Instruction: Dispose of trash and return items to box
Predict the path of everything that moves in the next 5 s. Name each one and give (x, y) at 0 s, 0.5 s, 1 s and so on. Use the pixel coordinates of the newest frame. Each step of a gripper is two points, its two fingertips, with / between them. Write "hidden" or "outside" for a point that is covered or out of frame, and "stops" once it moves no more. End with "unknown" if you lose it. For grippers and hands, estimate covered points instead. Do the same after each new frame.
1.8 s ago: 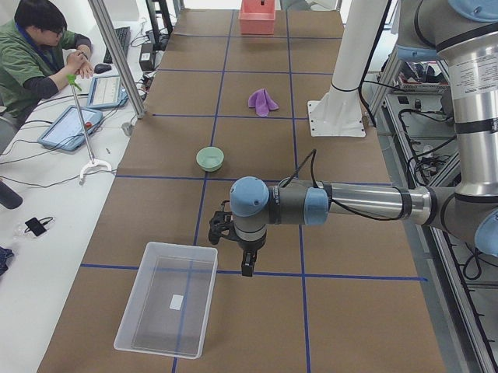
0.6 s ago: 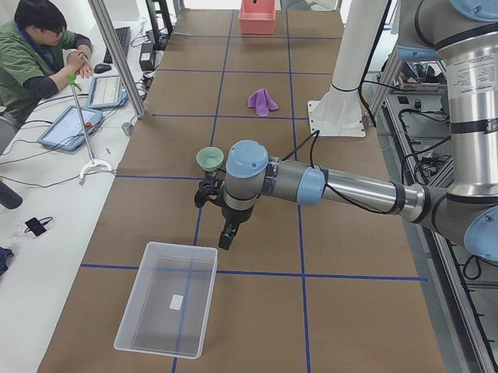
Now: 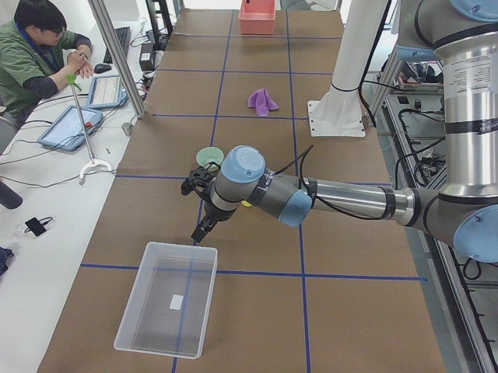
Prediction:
yellow cup: (247, 196) (247, 196) (247, 196) (247, 196) (247, 196) (239, 199) (230, 202) (218, 210) (185, 258) (183, 266) (181, 273)
robot's left gripper: (198, 238)/(216, 217) (210, 227)/(223, 204) (229, 212)/(234, 189) (237, 207)/(240, 186) (242, 207)/(245, 191) (244, 202)/(245, 197) (242, 195)/(242, 194) (212, 217)/(213, 216) (178, 261)/(178, 260) (171, 281)/(171, 280) (177, 276)/(178, 276)
robot's right gripper: (247, 4)/outside (244, 15)/(243, 9) (245, 28)/(245, 21) (245, 31)/(246, 24) stops

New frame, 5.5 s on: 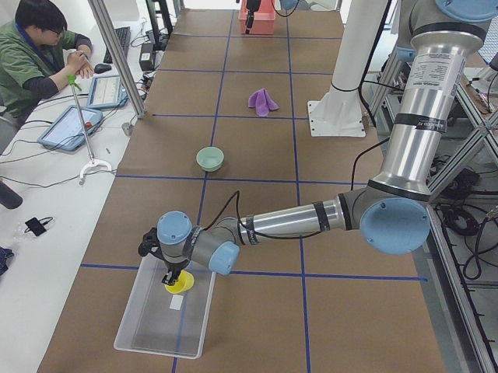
light green bowl: (210, 159) (210, 159) (210, 159) (210, 159) (210, 159) (210, 156) (210, 151) (209, 147) (198, 181) (184, 224) (170, 266)
robot's left gripper: (176, 277)/(181, 269) (164, 260)/(177, 235) (179, 201)/(186, 179) (202, 172)/(204, 153) (209, 169)/(210, 152) (210, 175)/(211, 159) (212, 167)/(212, 162) (211, 160)/(211, 159) (203, 171)/(203, 170) (184, 214)/(184, 213) (164, 279)/(164, 278)

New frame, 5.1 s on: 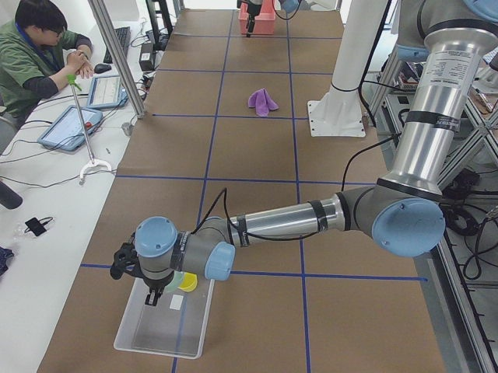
light green bowl: (167, 276) (166, 291) (165, 307) (165, 322) stops
robot's left gripper: (160, 292)/(160, 291) (150, 330)/(150, 329) (158, 323)/(158, 322) (160, 325)/(161, 315) (155, 305)/(158, 280) (187, 267)/(192, 240) (206, 256)/(216, 230) (211, 266)/(223, 239) (211, 268)/(224, 241) stops
robot's right gripper: (247, 38)/(247, 30) (247, 38)/(247, 30) (247, 38)/(247, 30) (247, 38)/(246, 30) (246, 38)/(246, 30) (246, 39)/(246, 31) (244, 46)/(244, 39) (246, 66)/(248, 58) (261, 84)/(263, 75) (264, 93)/(266, 86) (262, 94)/(264, 88)

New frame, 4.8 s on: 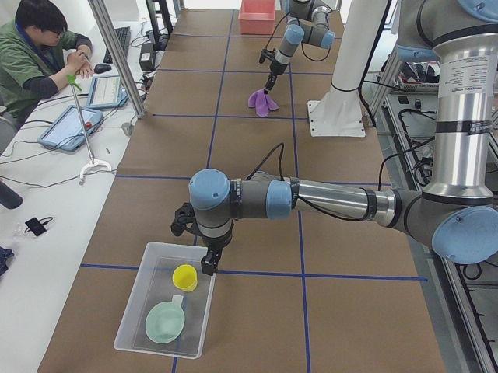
purple cloth: (262, 102) (262, 102) (261, 101) (260, 100) (257, 87) (251, 58) (244, 28) (242, 6) (247, 3) (249, 9) (250, 16)
robot's left gripper: (214, 270)/(226, 243) (214, 271)/(226, 243) (214, 271)/(226, 243) (214, 271)/(226, 243) (215, 273)/(227, 245) (218, 279)/(229, 251) (222, 282)/(232, 254) stops
robot's right gripper: (263, 94)/(265, 88) (261, 93)/(262, 89) (260, 92)/(261, 88) (260, 91)/(260, 91) (253, 81)/(253, 81) (237, 51)/(237, 51) (233, 18)/(233, 18) outside outside outside (249, 5)/(249, 4)

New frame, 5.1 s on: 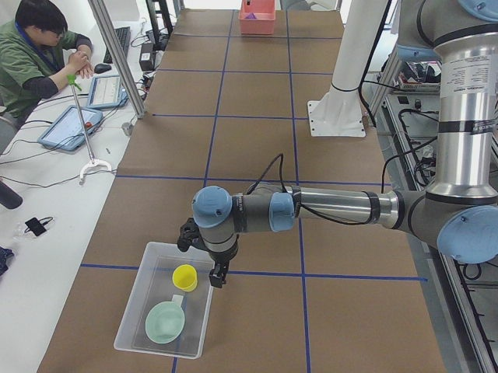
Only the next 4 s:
robot's right gripper: (248, 5)/(248, 3) (246, 2)/outside outside stops

